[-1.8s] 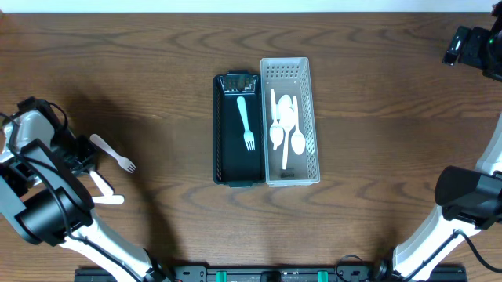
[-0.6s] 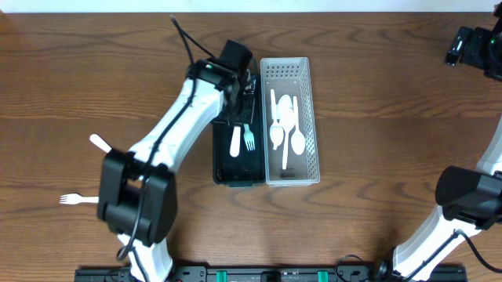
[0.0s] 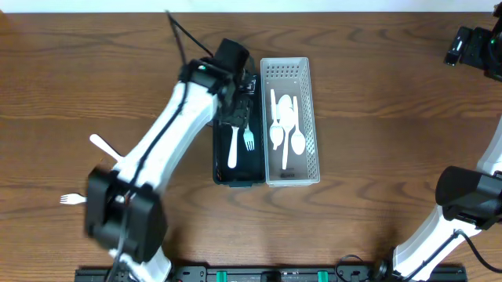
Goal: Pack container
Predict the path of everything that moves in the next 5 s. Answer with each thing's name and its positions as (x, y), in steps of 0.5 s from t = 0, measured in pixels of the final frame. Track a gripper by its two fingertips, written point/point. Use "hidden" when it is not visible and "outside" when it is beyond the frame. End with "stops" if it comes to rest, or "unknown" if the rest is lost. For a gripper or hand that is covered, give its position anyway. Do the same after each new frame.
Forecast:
white plastic fork: (113, 154) (113, 154) (113, 154) (113, 154) (113, 154) (113, 154) (113, 154) (114, 154) (115, 154) (138, 136) (193, 116)
robot's left gripper: (214, 113)/(241, 119) (89, 115)/(132, 92) (102, 146)/(129, 117) (121, 164)/(141, 134) (113, 168)/(130, 137) (106, 172)/(124, 142) (107, 175)/(125, 146) (114, 166)/(122, 153) (122, 158)/(123, 156) (123, 141)/(125, 139) (207, 111)/(210, 111)

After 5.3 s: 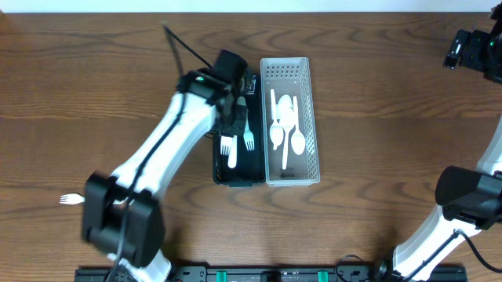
white plastic fork: (228, 128) (223, 138) (219, 145) stops
white plastic fork: (92, 200) (92, 200) (92, 200) (92, 200) (92, 200) (92, 200) (92, 200) (92, 198) (93, 195) (103, 182) (128, 153)
robot's left gripper: (227, 129)/(229, 129) (220, 136)/(240, 140) (132, 94)/(178, 88) (34, 187)/(51, 144) (61, 228)/(66, 190) (66, 221)/(74, 186) (72, 209)/(85, 175) (74, 204)/(83, 180) (77, 197)/(81, 186) (77, 195)/(80, 188) (88, 164)/(93, 157)

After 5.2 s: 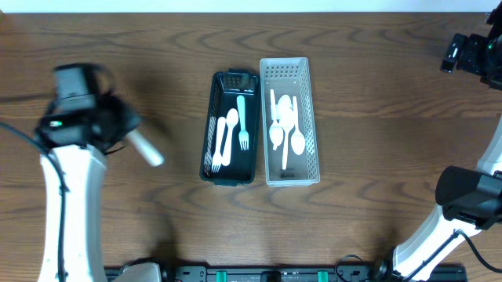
white plastic fork: (219, 145) (219, 145) (218, 144) (213, 142) (210, 141) (216, 144) (225, 150) stops
white plastic fork: (138, 142) (209, 134) (212, 140) (222, 147) (228, 151) (234, 152) (243, 155) stops
robot's left gripper: (119, 123)/(126, 118) (206, 112)/(214, 113) (212, 123)/(219, 124) (200, 119)/(223, 125) (141, 99)/(163, 98) (166, 146)/(182, 144) (190, 147)/(206, 148) (137, 109)/(163, 105) (107, 48)/(151, 47) (104, 83)/(153, 83) (113, 144)/(164, 145)
robot's right gripper: (444, 67)/(490, 83) (443, 67)/(488, 84) (442, 67)/(486, 83) (441, 67)/(486, 83) (442, 67)/(486, 83) (442, 67)/(486, 83) (442, 67)/(486, 83) (417, 20)/(463, 29) outside (432, 39)/(485, 45) (408, 146)/(465, 147)

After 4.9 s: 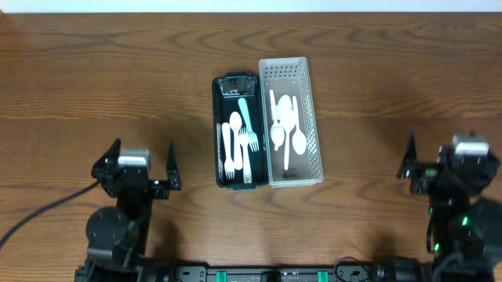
robot's left gripper: (120, 139)/(170, 142) (102, 151)/(152, 147) (111, 167)/(158, 165) (118, 195)/(162, 196) (118, 198)/(162, 200) (118, 199)/(162, 200) (118, 199)/(162, 200) (117, 208)/(161, 210) (110, 166)/(159, 163) (148, 157)/(190, 163) (150, 158)/(191, 163)
robot's right gripper: (411, 131)/(469, 131) (394, 178)/(444, 177) (387, 199)/(435, 196) (387, 192)/(440, 185) (348, 166)/(390, 152) stops

